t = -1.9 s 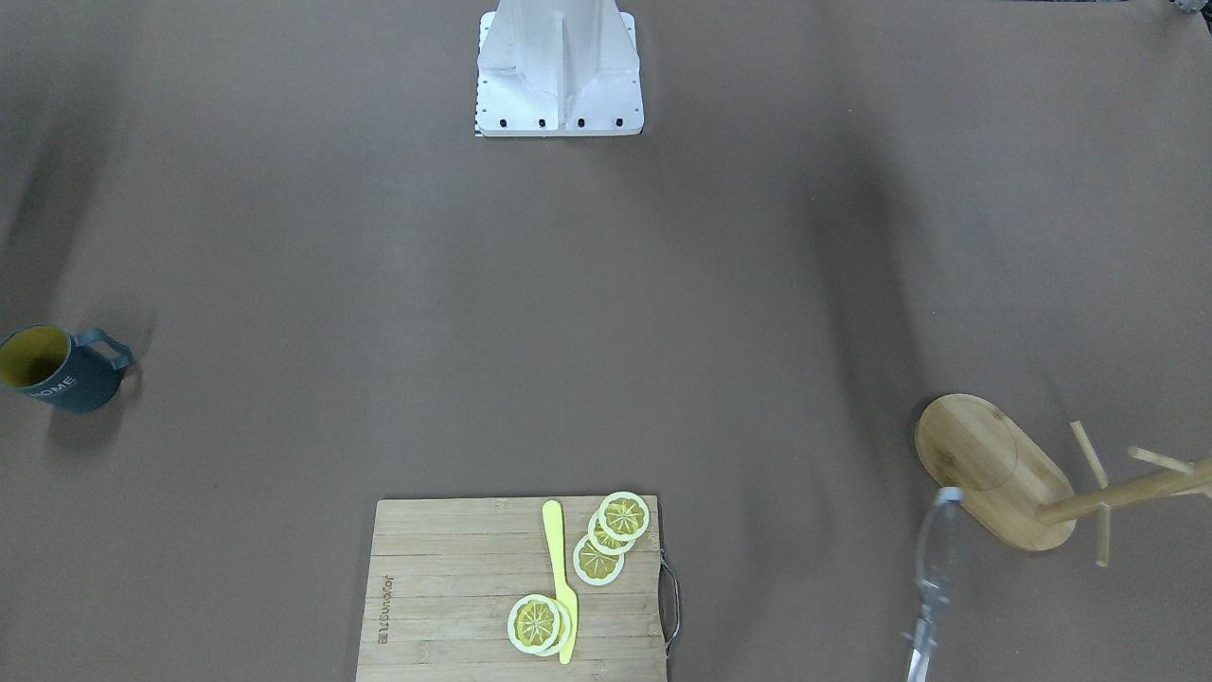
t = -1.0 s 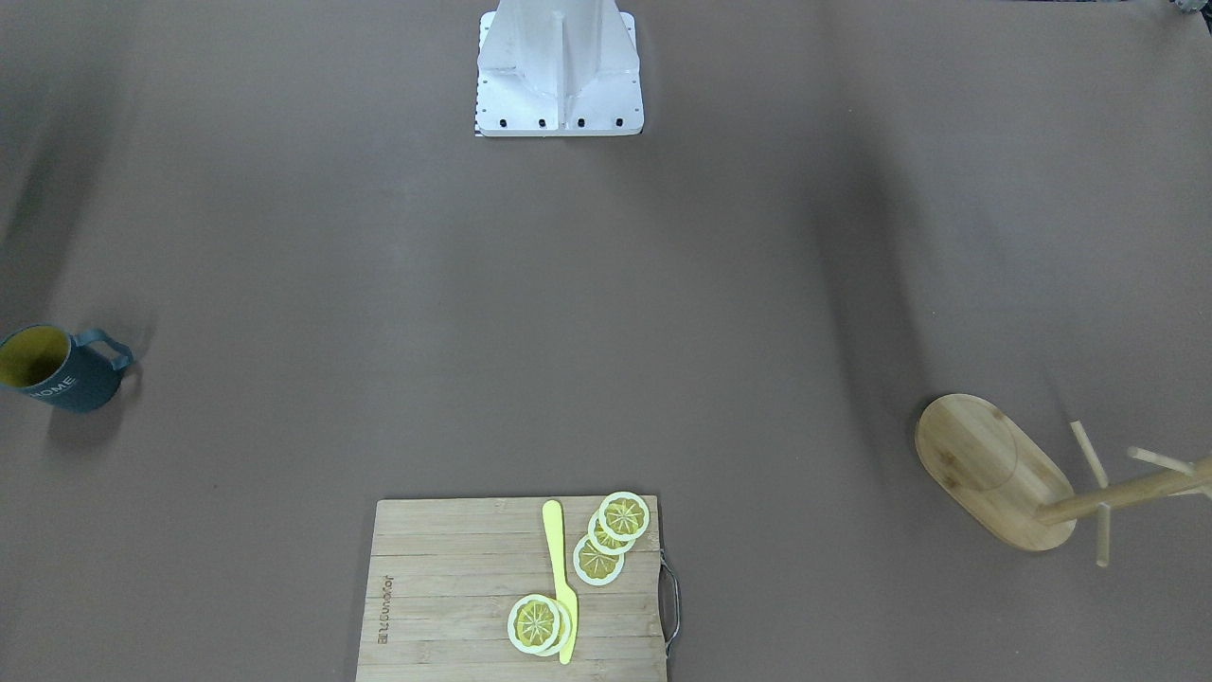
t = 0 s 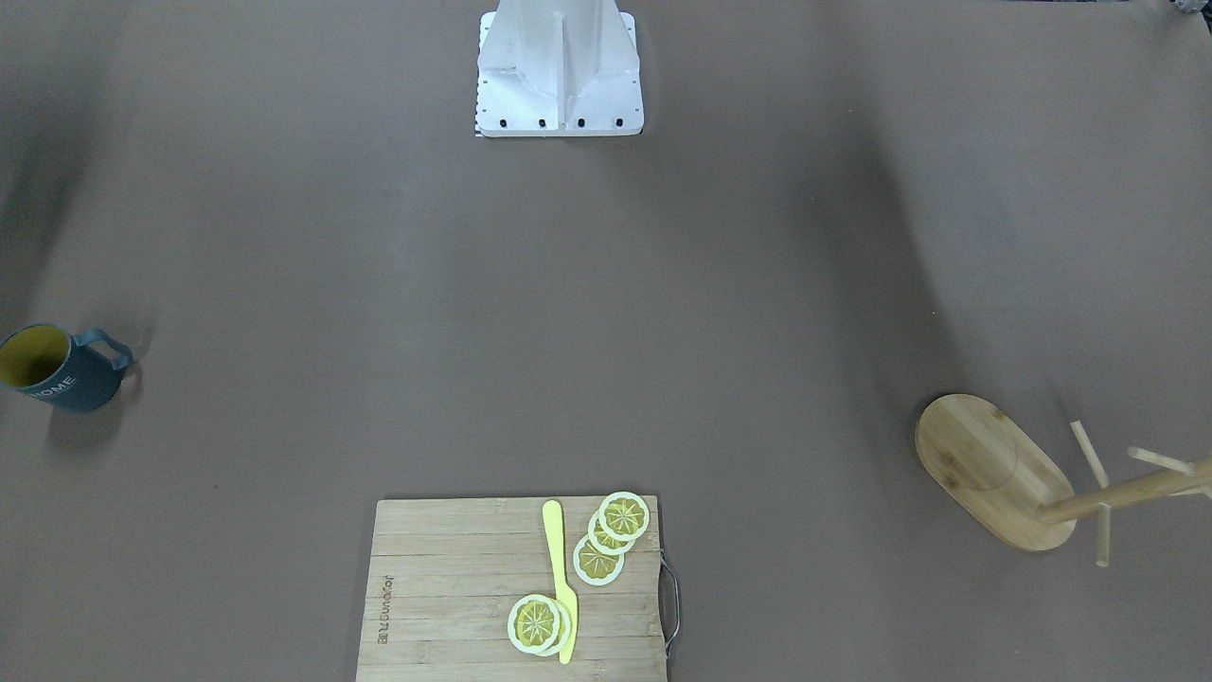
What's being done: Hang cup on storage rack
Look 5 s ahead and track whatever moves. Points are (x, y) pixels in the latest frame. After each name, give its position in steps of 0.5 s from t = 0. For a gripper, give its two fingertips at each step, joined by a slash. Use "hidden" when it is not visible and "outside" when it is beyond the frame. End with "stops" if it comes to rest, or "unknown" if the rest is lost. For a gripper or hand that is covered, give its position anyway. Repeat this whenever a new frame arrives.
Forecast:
blue mug: (66, 369) (66, 369) (66, 369) (83, 369) (103, 369) (124, 369) (241, 339) (388, 299) (535, 259) (573, 249) (572, 250)
robot's left gripper: outside outside outside outside outside outside outside outside outside outside (1155, 272)/(1102, 249)
robot's right gripper: outside outside (23, 374)/outside (32, 372)/outside (44, 376)/(3, 384) (96, 381)/(93, 382) (322, 343)/(319, 344) (502, 268)/(499, 268) (536, 242)/(533, 243) (539, 242)/(522, 244) (496, 252)/(431, 257)

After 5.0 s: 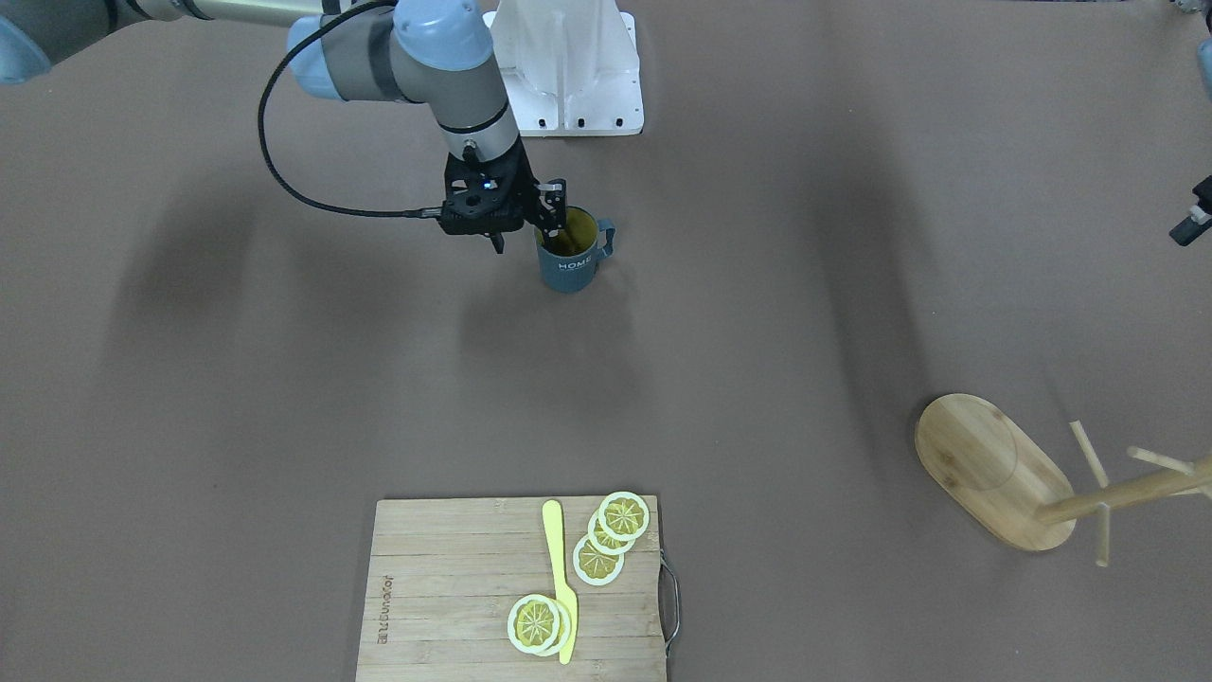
robot's left gripper: (1170, 272)/(1117, 250) (937, 270)/(886, 231) (746, 244)/(711, 203) (691, 254)/(664, 215) (669, 251)/(630, 196) (658, 247)/(626, 196) (652, 256)/(623, 207) (638, 259)/(612, 214) (627, 256)/(601, 213) (619, 257)/(597, 220) (606, 244)/(597, 230)
robot's right gripper: (507, 248)/(444, 254) (343, 304)/(271, 312) (160, 335)/(81, 349) (53, 359)/outside stops

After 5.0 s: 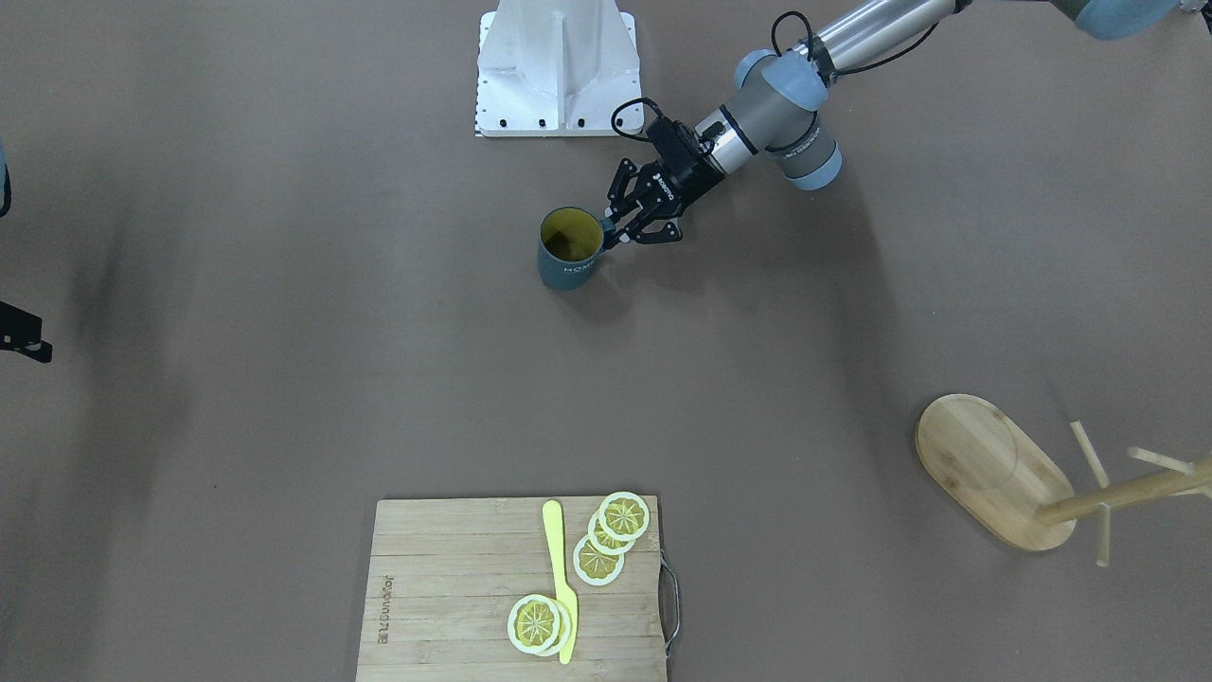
blue mug: (572, 248) (639, 278) (707, 309) (806, 353) (1007, 438) (1091, 468) (1094, 458) (1098, 449) (1114, 450) (1129, 450) (1143, 452)
robot's left gripper: (606, 245)/(596, 229) (617, 244)/(610, 233) (687, 268)/(678, 256) (801, 323)/(797, 314) (1019, 412)/(1027, 411) (1055, 411)/(1071, 414) (1063, 401)/(1082, 406) (1082, 396)/(1103, 403) (1110, 394)/(1133, 401) (1127, 397)/(1150, 403) (1127, 399)/(1149, 405)
robot's right gripper: (53, 360)/outside (42, 364)/outside (32, 367)/outside (28, 372)/outside stops

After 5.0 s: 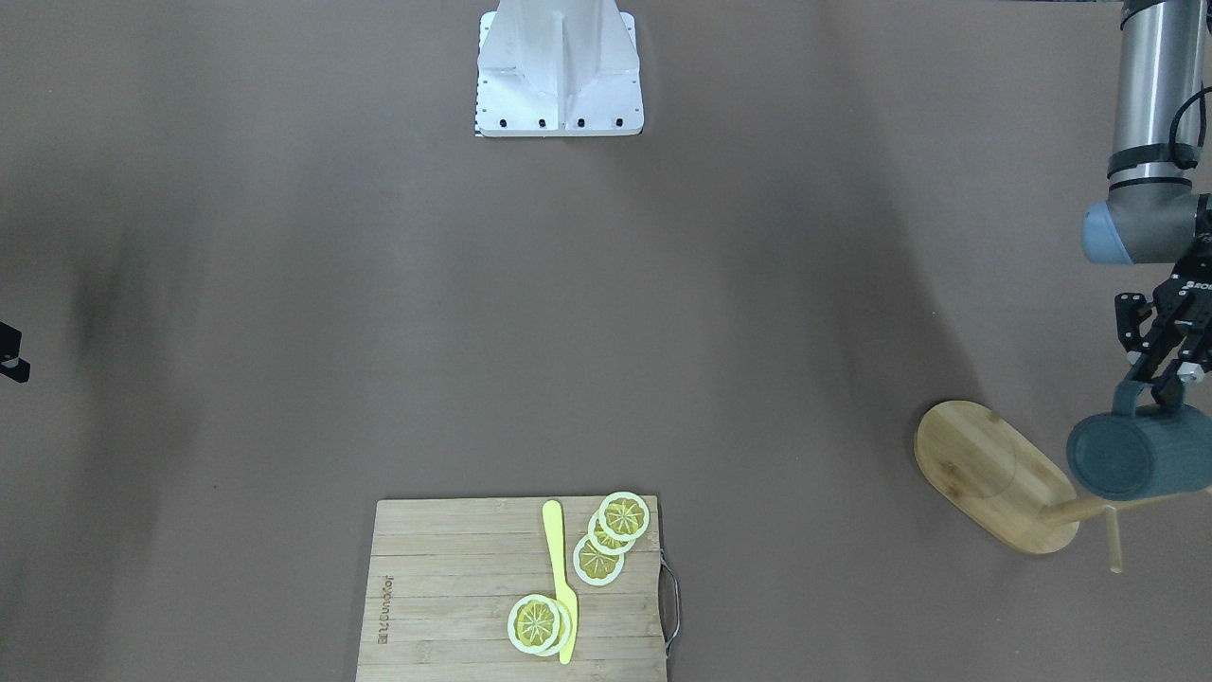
blue mug: (1144, 451) (1134, 460) (1128, 469) stops
robot's left gripper: (1127, 399)/(1150, 405) (1114, 393)/(1168, 407) (1104, 376)/(1171, 391) (1135, 336)/(1210, 335) outside outside outside outside outside outside/(1198, 215) outside/(1180, 214)
robot's right gripper: (31, 380)/outside (32, 380)/outside (33, 379)/outside (32, 378)/outside (30, 377)/outside (21, 379)/outside outside outside outside outside outside

